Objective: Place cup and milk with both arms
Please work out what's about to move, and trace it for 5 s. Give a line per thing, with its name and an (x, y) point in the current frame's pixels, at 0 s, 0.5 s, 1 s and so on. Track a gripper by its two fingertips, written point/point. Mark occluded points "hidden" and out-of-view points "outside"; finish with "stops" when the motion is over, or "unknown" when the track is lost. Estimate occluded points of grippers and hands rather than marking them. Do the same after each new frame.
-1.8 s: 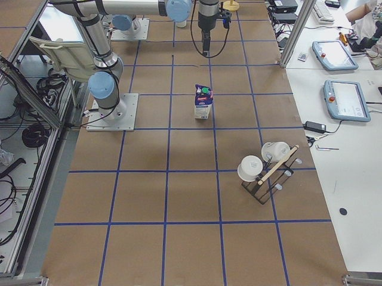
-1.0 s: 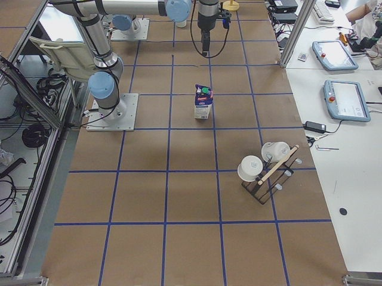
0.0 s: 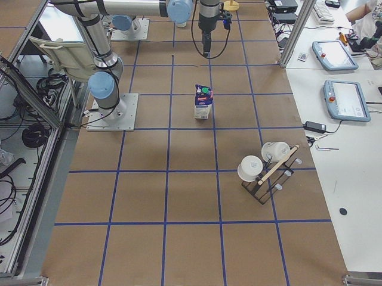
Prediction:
robot's left gripper: outside outside outside outside outside outside/(183, 6) (181, 8)/(181, 15) (181, 12)/(181, 19) (182, 16)/(182, 20) (182, 18)/(182, 18) (185, 14)/(185, 15)
robot's right gripper: (204, 44)/(205, 56) (205, 45)/(206, 57) (204, 45)/(205, 58) (205, 53)/(205, 65) (210, 65)/(209, 77) (206, 79)/(205, 91) (205, 86)/(206, 99) (207, 88)/(207, 101) (207, 87)/(207, 99) (206, 88)/(206, 98) (204, 88)/(204, 98)

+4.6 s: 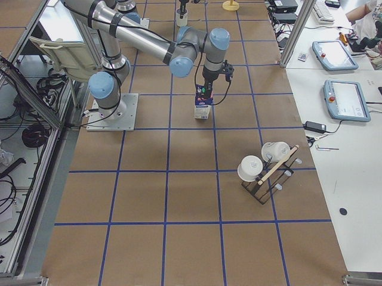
blue and white milk carton: (204, 102) (205, 100) (206, 99) (207, 97) (207, 93) (207, 88) (207, 86) (207, 83) (207, 81) (207, 78) (208, 69)
white cup: (181, 18) hidden hidden hidden hidden hidden (201, 60) stops
robot's left gripper: (182, 17)/(182, 18) (186, 14)/(186, 15) (194, 19)/(194, 19) (201, 29)/(201, 29) (204, 39)/(204, 40) (206, 49)/(206, 50) (205, 57)/(205, 57) (203, 59)/(203, 60) (205, 50)/(209, 56) (212, 18)/(217, 26) outside
robot's right gripper: (206, 88)/(205, 99) (204, 89)/(204, 98) (205, 91)/(205, 96) (208, 86)/(208, 91) (209, 82)/(209, 87) (208, 76)/(208, 82) (208, 74)/(208, 79) (208, 74)/(208, 79) (208, 72)/(208, 77) (208, 64)/(208, 69) (208, 56)/(209, 61)

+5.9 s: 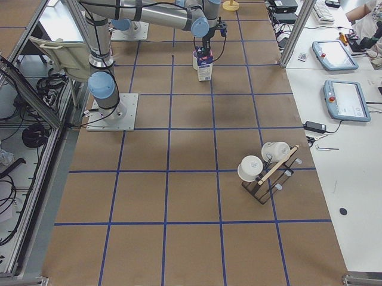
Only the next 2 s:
robot's right gripper: (204, 52)/(205, 57) (207, 48)/(208, 57) (213, 46)/(213, 57) (221, 54)/(219, 65) (212, 48)/(209, 58)

